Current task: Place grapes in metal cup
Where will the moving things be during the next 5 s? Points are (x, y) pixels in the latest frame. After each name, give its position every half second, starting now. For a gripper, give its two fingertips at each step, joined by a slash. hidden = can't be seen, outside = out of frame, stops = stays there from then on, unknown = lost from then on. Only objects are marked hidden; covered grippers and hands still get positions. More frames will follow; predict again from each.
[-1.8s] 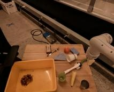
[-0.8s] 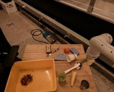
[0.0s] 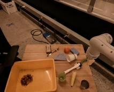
robot's right gripper: (87, 66)/(85, 55) (82, 64)/(78, 53) (69, 64)/(64, 54) (66, 65)/(61, 55) (66, 64)/(60, 54) (55, 64)/(48, 55) (44, 66)/(37, 57) (44, 66)/(37, 58) (39, 70)/(31, 63) (33, 77)/(24, 70) (33, 77)/(25, 70)

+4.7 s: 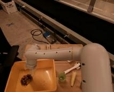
robot's right gripper: (33, 77)/(25, 70) (32, 78)/(24, 71) (31, 82)/(24, 76) (29, 82)/(24, 78) (27, 80)/(26, 80) stops

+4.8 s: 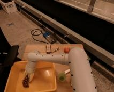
bunch of dark grapes: (26, 81) (26, 81) (26, 81) (27, 80) (24, 82) (24, 78) (26, 73) (27, 68) (29, 68) (37, 67) (48, 68)
robot's right gripper: (27, 80)/(26, 80) (27, 80)/(26, 80) (27, 80)/(26, 80) (27, 80)/(26, 79) (22, 81)/(22, 81) (18, 81)/(17, 81) (22, 74)/(21, 73) (28, 66)/(27, 66) (28, 66)/(27, 66) (38, 65)/(37, 64) (53, 65)/(52, 64)

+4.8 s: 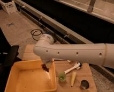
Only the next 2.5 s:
bunch of dark grapes: (46, 67) (52, 68) (59, 69) (65, 70) (75, 71) (81, 73)
robot's right gripper: (47, 65)/(46, 64) (61, 67)/(61, 66) (63, 68)/(63, 67) (66, 68)/(66, 67) (79, 70)/(79, 69) (83, 72)/(83, 71)

